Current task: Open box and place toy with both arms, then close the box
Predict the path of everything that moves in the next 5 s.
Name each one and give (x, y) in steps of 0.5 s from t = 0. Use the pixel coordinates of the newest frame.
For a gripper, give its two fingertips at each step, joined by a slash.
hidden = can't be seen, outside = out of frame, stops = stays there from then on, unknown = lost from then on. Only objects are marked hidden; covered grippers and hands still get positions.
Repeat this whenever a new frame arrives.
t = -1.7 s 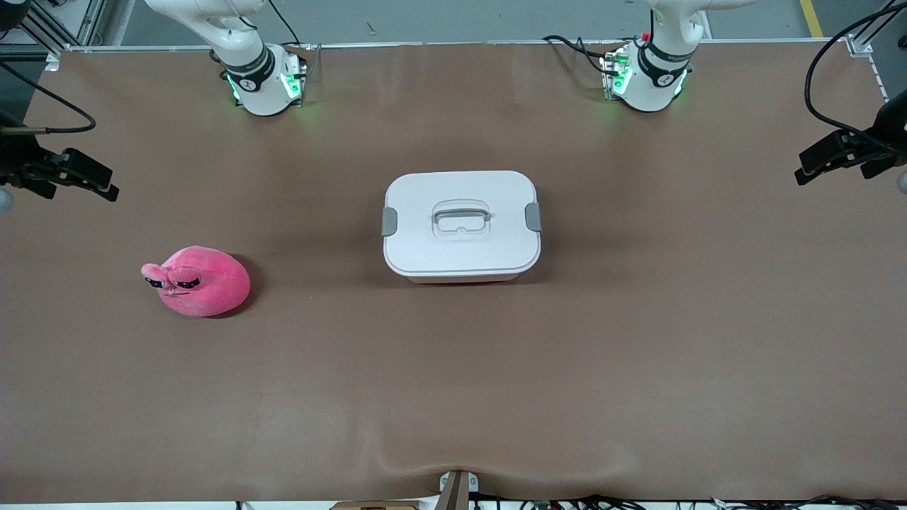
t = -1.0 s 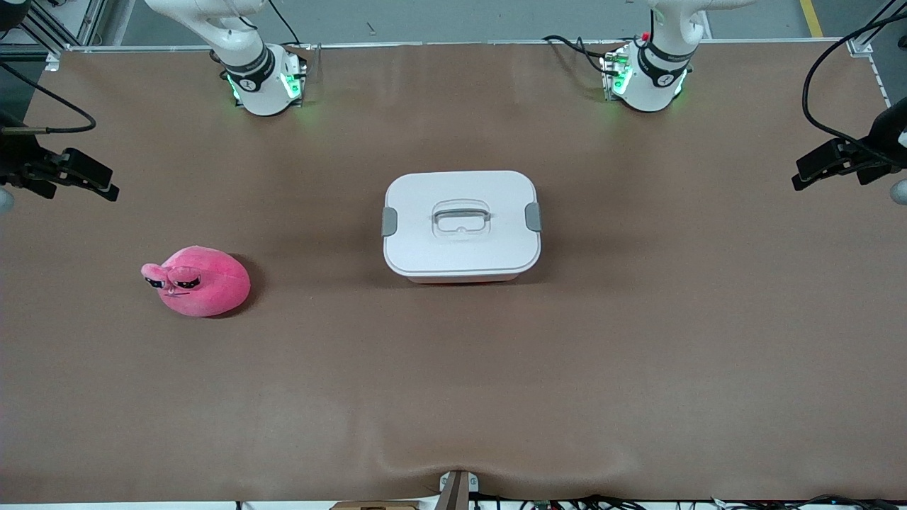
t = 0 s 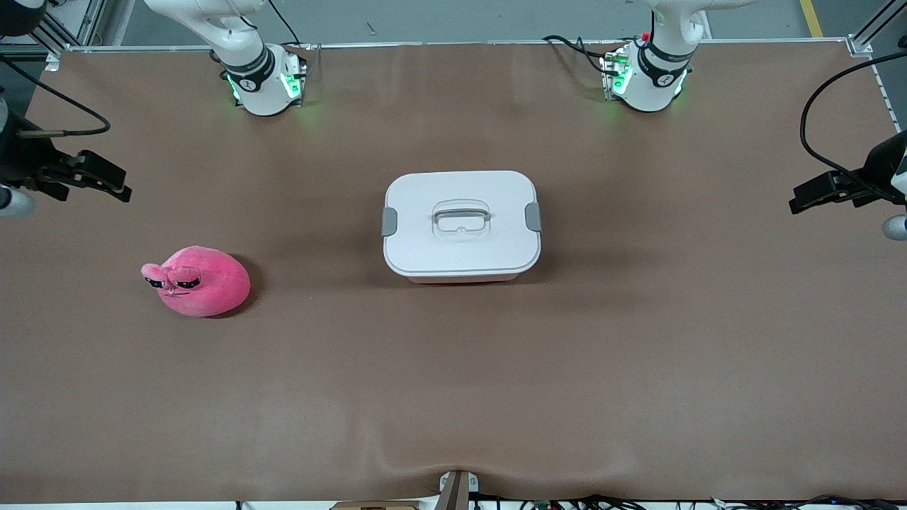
robot's left gripper: (794, 210)/(851, 203) (779, 235)/(834, 226) (743, 245)/(792, 231) (683, 243)/(726, 216) (643, 236)/(676, 200) (609, 231)/(636, 190) (570, 229)/(586, 183) (528, 228)/(537, 182) (499, 229)/(503, 185) (474, 231)/(477, 189) (456, 232)/(456, 192)
robot's right gripper: (70, 196)/(128, 196) (86, 211)/(143, 210) (107, 226)/(161, 226) (127, 231)/(180, 229) (153, 244)/(202, 242) (170, 250)/(218, 247) (164, 267)/(212, 263) (155, 271)/(201, 266) (157, 274)/(203, 268) (160, 279)/(205, 273) (165, 281)/(209, 275)

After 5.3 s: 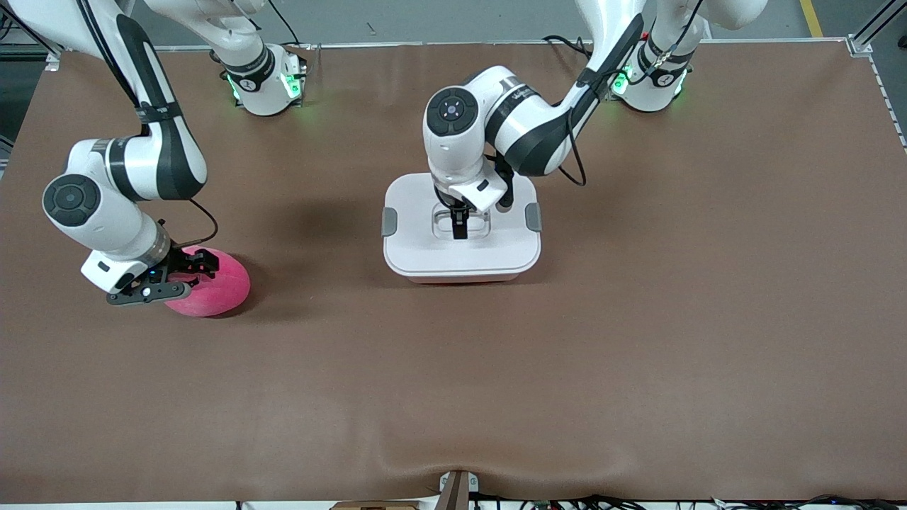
white box lid with handle: (462, 222) (462, 222) (462, 222) (462, 222) (461, 222) (472, 227) (503, 233) (550, 234) (599, 235) (644, 236) (672, 238)
pink plush toy: (200, 281) (200, 281) (201, 281) (203, 279) (204, 280) (229, 284) (261, 286) (310, 263) (363, 236) (402, 213) (393, 202)
robot's left gripper: (460, 232)/(459, 194) (461, 230)/(459, 198) (459, 220)/(458, 209) (458, 218)/(458, 215) (458, 216)/(458, 213) (468, 220)/(467, 217) (500, 224)/(500, 220) (544, 227)/(543, 224) (603, 228)/(602, 225) (644, 230)/(643, 226) (676, 233)/(676, 230)
robot's right gripper: (165, 281)/(209, 274) (167, 279)/(211, 272) (173, 274)/(208, 269) (181, 274)/(202, 271) (188, 275)/(195, 274) (205, 273)/(212, 271) (245, 268)/(251, 265) (284, 258)/(289, 253) (357, 219)/(359, 213) (399, 187)/(398, 182) (395, 171)/(393, 166)

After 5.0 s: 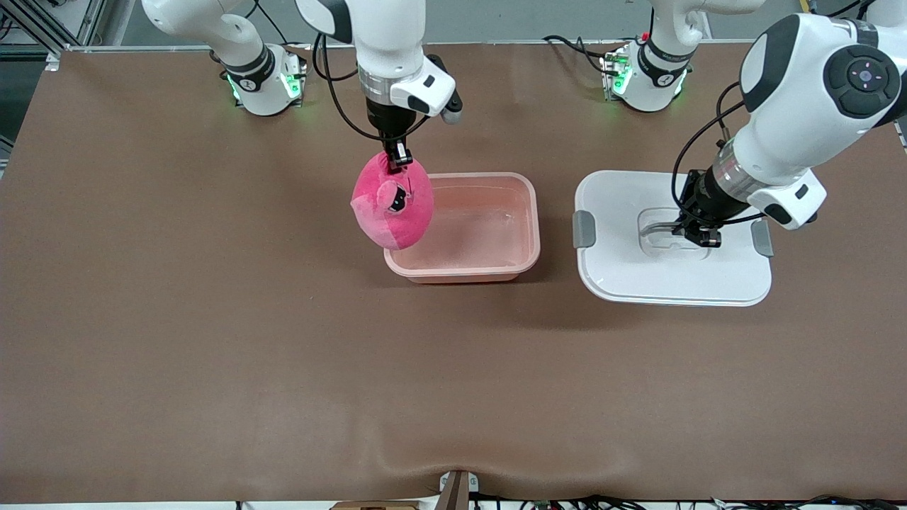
white box lid with handle: (673, 238) (676, 237) (687, 239) (687, 239) (687, 239) (686, 239) (671, 236) (631, 225) (581, 223) (552, 223) (526, 224)
pink plush toy: (393, 201) (404, 199) (402, 206) (427, 216) (453, 226) (474, 232) (477, 232) (478, 232) (478, 232) hidden hidden
robot's left gripper: (677, 233)/(677, 230) (681, 232)/(680, 229) (693, 235)/(692, 231) (693, 235)/(692, 231) (693, 235)/(692, 231) (692, 234)/(692, 231) (679, 232)/(679, 228) (633, 219)/(633, 216) (585, 218)/(585, 214) (550, 215)/(549, 212) (519, 218)/(519, 215)
robot's right gripper: (394, 171)/(392, 166) (405, 169)/(403, 164) (407, 175)/(404, 169) (417, 180)/(408, 161) (412, 162)/(399, 121) (312, 224)/(325, 177) (212, 251)/(259, 217) (137, 229)/(192, 209) (80, 196)/(135, 184) (85, 158)/(140, 155) (96, 156)/(153, 150)

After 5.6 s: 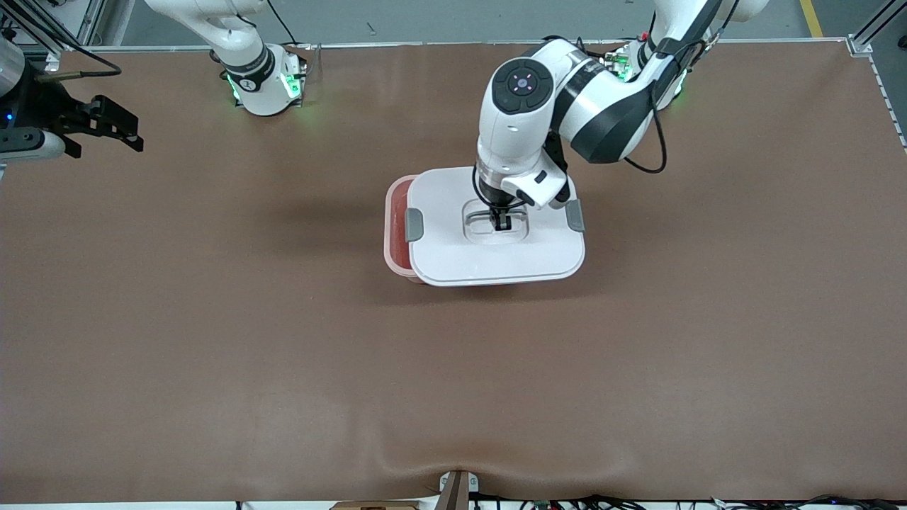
white box lid with handle: (495, 225) (483, 227) (472, 226) (466, 223) stops
robot's left gripper: (494, 219)/(493, 216) (481, 220)/(480, 217) (468, 219)/(467, 216) (464, 216)/(464, 213) stops
robot's right gripper: (83, 152)/(140, 146) (76, 152)/(133, 147) (75, 152)/(132, 148) (72, 152)/(129, 148) (71, 152)/(128, 148) (71, 152)/(128, 148) (71, 153)/(128, 148) (71, 153)/(128, 148) (57, 159)/(116, 153) (55, 167)/(114, 161) (80, 159)/(139, 153)

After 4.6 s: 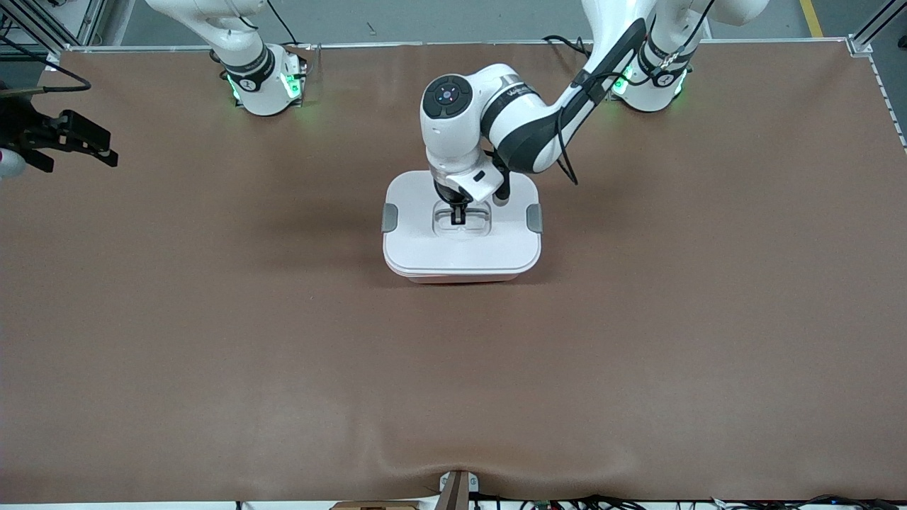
robot's left gripper: (459, 217)/(459, 214) (459, 217)/(459, 214) (459, 217)/(459, 214) (458, 218)/(458, 215) (458, 223)/(457, 210) (467, 238)/(465, 200) (497, 242)/(502, 201) (537, 246)/(550, 203) (573, 249)/(597, 207) (614, 257)/(649, 221) (676, 265)/(722, 242)
robot's right gripper: (55, 167)/(115, 161) (80, 159)/(138, 153) (64, 167)/(123, 164) (65, 173)/(124, 169) (64, 175)/(123, 170) (60, 183)/(120, 178) stops

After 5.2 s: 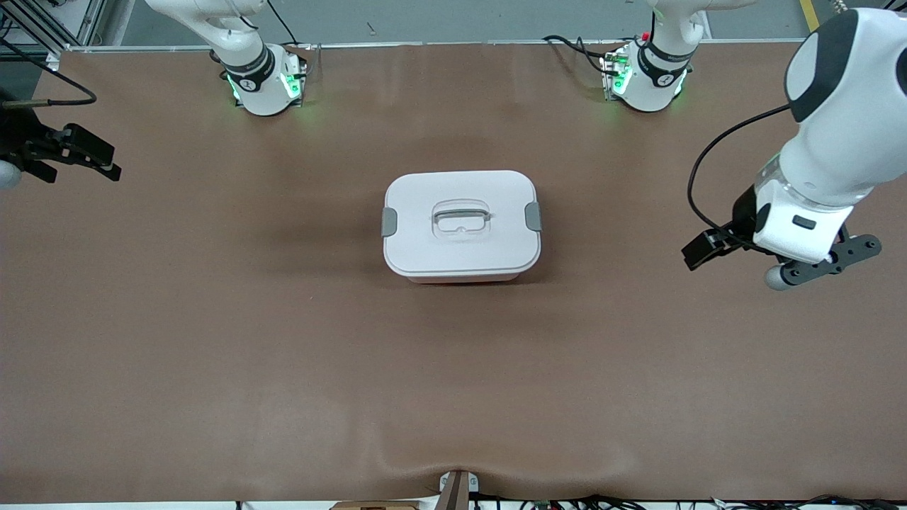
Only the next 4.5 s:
robot's left gripper: (691, 265)/(741, 247) (717, 264)/(769, 248) (735, 262)/(788, 248) (784, 235)/(841, 224) (789, 184)/(847, 174) (799, 174)/(859, 166) (795, 171)/(855, 164) (798, 171)/(857, 164) (793, 172)/(852, 165) (790, 176)/(849, 169)

